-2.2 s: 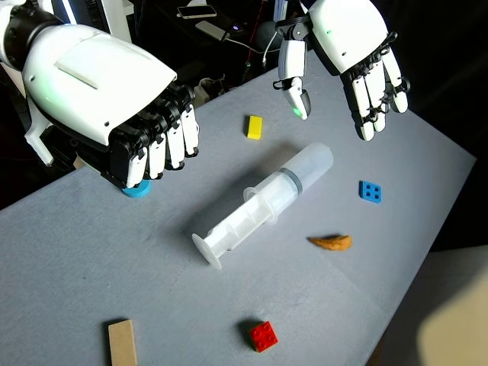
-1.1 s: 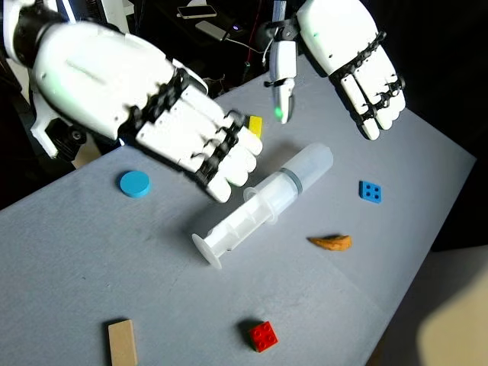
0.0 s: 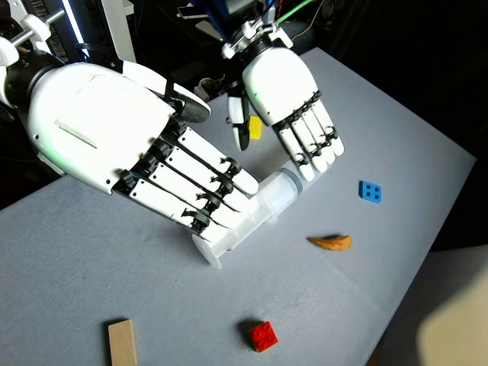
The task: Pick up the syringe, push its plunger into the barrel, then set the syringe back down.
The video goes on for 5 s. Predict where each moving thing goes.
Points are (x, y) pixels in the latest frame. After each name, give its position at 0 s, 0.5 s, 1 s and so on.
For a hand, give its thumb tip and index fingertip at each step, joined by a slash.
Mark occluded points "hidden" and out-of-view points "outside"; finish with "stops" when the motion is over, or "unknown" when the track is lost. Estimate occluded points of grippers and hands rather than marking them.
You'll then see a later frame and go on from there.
left robot hand: (208, 114)/(256, 189) (204, 117)/(251, 191) (204, 114)/(254, 187) (200, 113)/(252, 183) (201, 118)/(252, 188) (199, 116)/(251, 183) (198, 111)/(251, 174) (197, 104)/(249, 166) (199, 103)/(246, 170) (202, 105)/(246, 176) (208, 100)/(246, 186)
right robot hand: (242, 149)/(310, 179) (242, 158)/(307, 177) (247, 165)/(307, 188) (251, 171)/(304, 201) (255, 180)/(313, 208) (256, 183)/(312, 216) (257, 185)/(310, 220) (258, 184)/(305, 217) (258, 182)/(299, 211) (257, 180)/(295, 205) (262, 176)/(299, 204)

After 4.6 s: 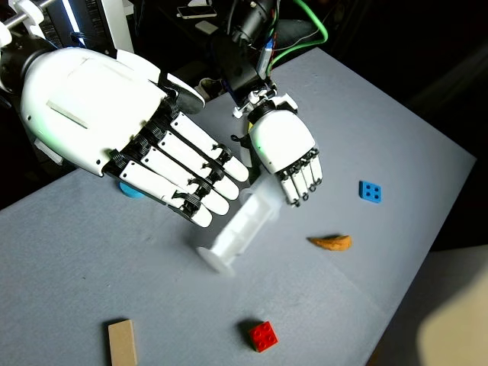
large translucent plastic syringe: (266, 199) (272, 195) (277, 191) (283, 187) (291, 185) (292, 184) (295, 182) (304, 179) (315, 174) (321, 170) (317, 171)
left robot hand: (202, 105)/(246, 178) (209, 99)/(245, 188) (216, 93)/(245, 199) (221, 94)/(240, 214) (215, 123)/(219, 244) (209, 148)/(206, 253) (222, 142)/(217, 236) (242, 131)/(238, 225) (259, 123)/(258, 213) (268, 112)/(272, 198) (264, 95)/(274, 181)
right robot hand: (256, 180)/(294, 204) (263, 176)/(300, 204) (270, 171)/(307, 203) (278, 167)/(314, 202) (286, 164)/(323, 200) (288, 163)/(325, 200) (290, 162)/(327, 199) (297, 159)/(334, 196) (300, 158)/(337, 194) (299, 158)/(335, 195) (294, 158)/(324, 197)

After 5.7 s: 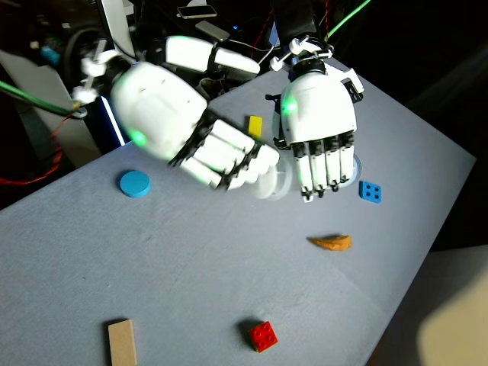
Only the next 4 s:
large translucent plastic syringe: (311, 172) (300, 178) (290, 184) (289, 185) (289, 185) (286, 187) (282, 189) stops
left robot hand: (258, 70)/(278, 158) (283, 83)/(301, 173) (307, 96)/(324, 188) (287, 126)/(310, 209) (268, 156)/(296, 230) (261, 153)/(289, 226) (255, 149)/(281, 223) (253, 146)/(281, 219) (251, 145)/(263, 200)
right robot hand: (286, 159)/(308, 201) (278, 166)/(298, 206) (269, 174)/(287, 212) (265, 174)/(288, 214) (261, 174)/(288, 217) (252, 175)/(288, 226) (243, 175)/(287, 235) (253, 169)/(318, 222) (274, 162)/(327, 187)

